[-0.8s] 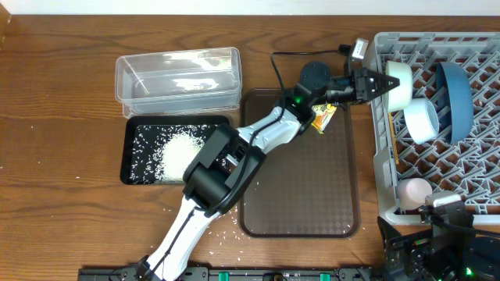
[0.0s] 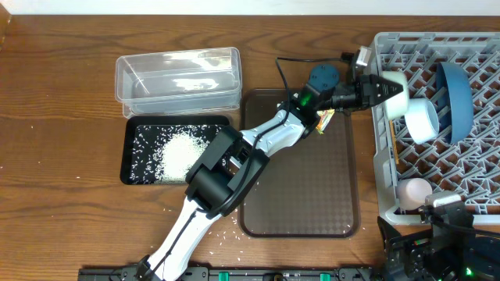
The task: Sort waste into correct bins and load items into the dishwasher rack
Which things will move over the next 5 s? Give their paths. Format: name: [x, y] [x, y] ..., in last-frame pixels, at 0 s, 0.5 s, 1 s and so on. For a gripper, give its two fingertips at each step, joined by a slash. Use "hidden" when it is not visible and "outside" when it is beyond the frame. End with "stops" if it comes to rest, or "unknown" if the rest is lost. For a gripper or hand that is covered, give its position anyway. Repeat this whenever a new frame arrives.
crumpled white tissue: hidden hidden [294, 108] [294, 108] hidden [291, 109] hidden [209, 88] stops
robot's left gripper: [397, 88]/[404, 85] [376, 77]/[389, 69] [345, 70]/[360, 58] [283, 93]/[314, 93] [273, 110]/[293, 116] [268, 98]/[269, 98] [197, 76]/[222, 79] [287, 97]/[309, 111] [306, 126]/[319, 137] [298, 120]/[319, 126] [305, 112]/[326, 114]

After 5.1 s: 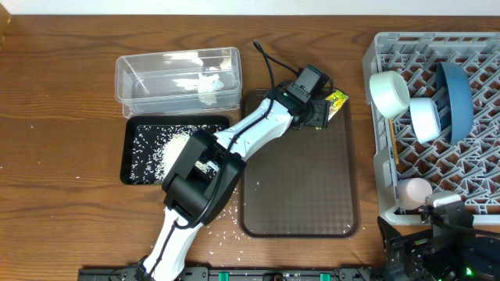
yellow snack wrapper: [330, 107] [333, 111] [328, 111] [274, 85] [212, 73] [200, 88] stops
robot's left gripper: [304, 112]/[326, 115] [303, 116]/[323, 119] [312, 116]/[313, 117] [254, 66]/[255, 66] [161, 76]/[192, 76] [146, 97]/[191, 102] [117, 125]/[169, 129] [108, 139]/[153, 132] [115, 170]/[155, 161] [133, 163]/[170, 158] [134, 163]/[171, 158]

